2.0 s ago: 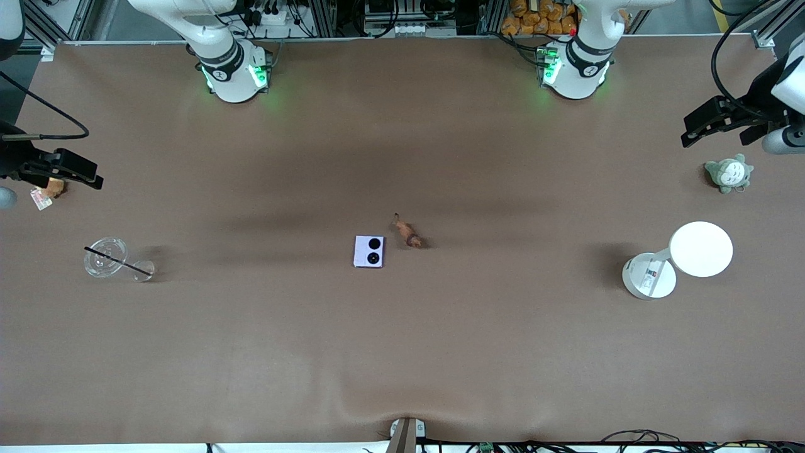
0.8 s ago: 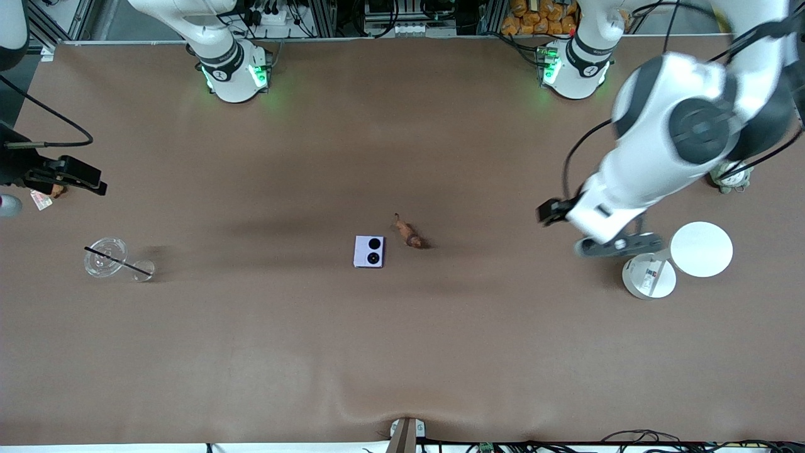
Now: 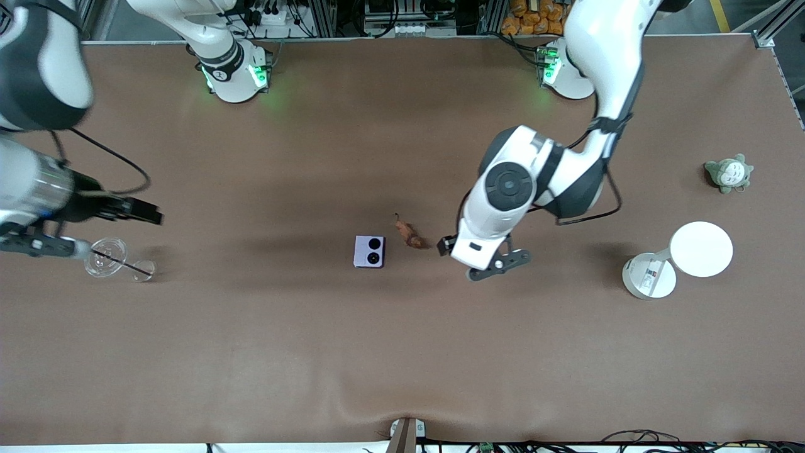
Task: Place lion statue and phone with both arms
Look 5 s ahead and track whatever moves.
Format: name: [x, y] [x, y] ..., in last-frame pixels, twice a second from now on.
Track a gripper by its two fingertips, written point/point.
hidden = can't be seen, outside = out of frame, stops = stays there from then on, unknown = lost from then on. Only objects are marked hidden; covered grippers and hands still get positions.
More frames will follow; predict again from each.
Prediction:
brown lion statue: [409, 233] [409, 233] [409, 233] [409, 233] hidden hidden hidden hidden [562, 263] hidden hidden
robot's left gripper: [451, 253]/[486, 240] [439, 262]/[473, 248] [423, 262]/[453, 246] [410, 257]/[439, 239] [398, 248]/[423, 229] [408, 248]/[419, 241] [447, 272]/[459, 267] [510, 286]/[524, 283] [569, 274]/[583, 273] [590, 274]/[603, 274] [601, 276]/[614, 277]
robot's right gripper: [119, 217]/[161, 220] [203, 241]/[238, 255] [248, 241]/[283, 251] [251, 264]/[287, 262] [281, 273]/[317, 268] [285, 271]/[321, 266] [308, 266]/[342, 264] [335, 255]/[369, 255] [346, 250]/[379, 250] stops

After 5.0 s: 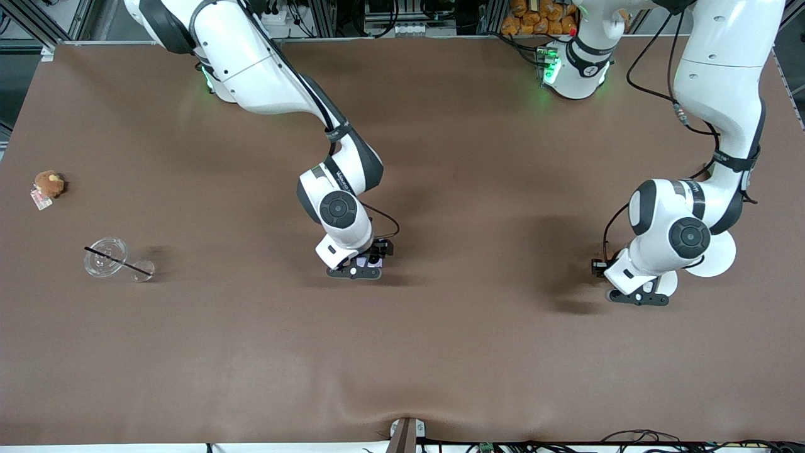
lavender folded phone: [369, 252] [369, 252] [369, 252] [313, 258] [220, 269] [185, 272] stops
robot's left gripper: [601, 276]/[614, 277] [599, 276]/[612, 277] [595, 276]/[612, 278] [588, 279]/[623, 282] [592, 263]/[632, 266] [647, 207]/[699, 209] [682, 152]/[738, 152] [688, 141]/[742, 139] [683, 141]/[737, 139] stops
robot's right gripper: [351, 253]/[383, 254] [351, 253]/[383, 254] [353, 252]/[383, 253] [321, 267]/[349, 271] [198, 277]/[230, 280] [165, 264]/[195, 267] [174, 264]/[202, 267] [175, 269]/[202, 271] [172, 270]/[204, 272] [170, 274]/[202, 276] [141, 281]/[177, 283]

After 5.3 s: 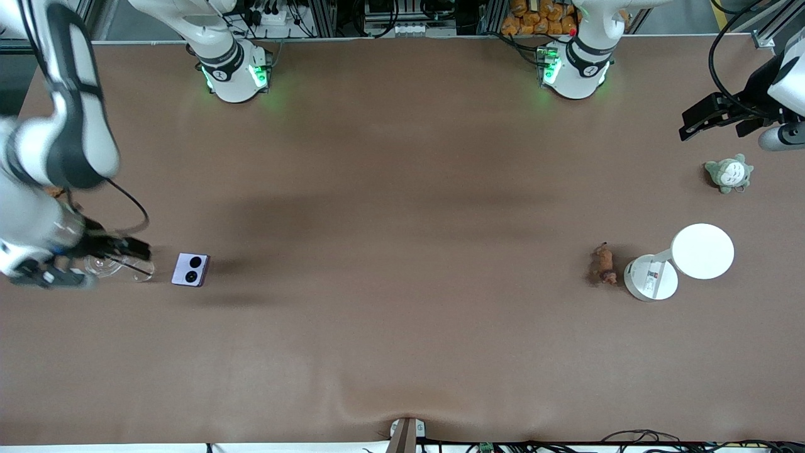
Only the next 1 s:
robot's right gripper: [106, 255]/[147, 256] [40, 170]/[90, 171] [20, 149]/[72, 150]

